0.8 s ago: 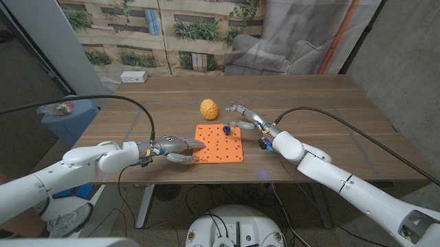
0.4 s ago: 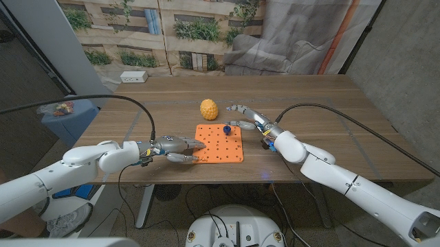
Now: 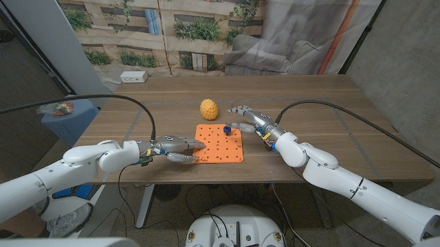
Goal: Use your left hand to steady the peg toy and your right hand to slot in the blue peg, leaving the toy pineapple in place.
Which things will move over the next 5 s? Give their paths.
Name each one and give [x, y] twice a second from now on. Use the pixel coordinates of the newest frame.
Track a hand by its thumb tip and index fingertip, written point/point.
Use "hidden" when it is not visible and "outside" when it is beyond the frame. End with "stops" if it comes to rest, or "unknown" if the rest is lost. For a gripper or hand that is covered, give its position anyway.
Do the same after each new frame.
right robot hand: [227, 124]/[228, 110] [227, 129]/[228, 114] [225, 132]/[226, 119] [223, 136]/[226, 124] [224, 139]/[226, 126] [225, 140]/[226, 128] [227, 141]/[226, 128] [228, 141]/[227, 128] [227, 141]/[227, 128] stops

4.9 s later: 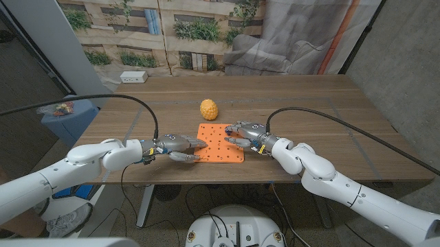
left robot hand: [200, 158]/[207, 145] [200, 158]/[207, 145] [200, 158]/[207, 145] [200, 158]/[207, 145] [200, 157]/[207, 145] [200, 157]/[207, 145] [200, 157]/[207, 145] [200, 157]/[207, 145] [199, 156]/[206, 145] [197, 150]/[204, 140] [198, 142]/[203, 132]
right robot hand: [225, 139]/[225, 128] [224, 138]/[225, 128] [223, 138]/[225, 128] [224, 138]/[226, 128] [224, 137]/[227, 127] [224, 131]/[228, 123] [225, 123]/[227, 116] [228, 117]/[228, 110] [232, 111]/[232, 104] [242, 103]/[243, 97] [251, 96]/[253, 92]

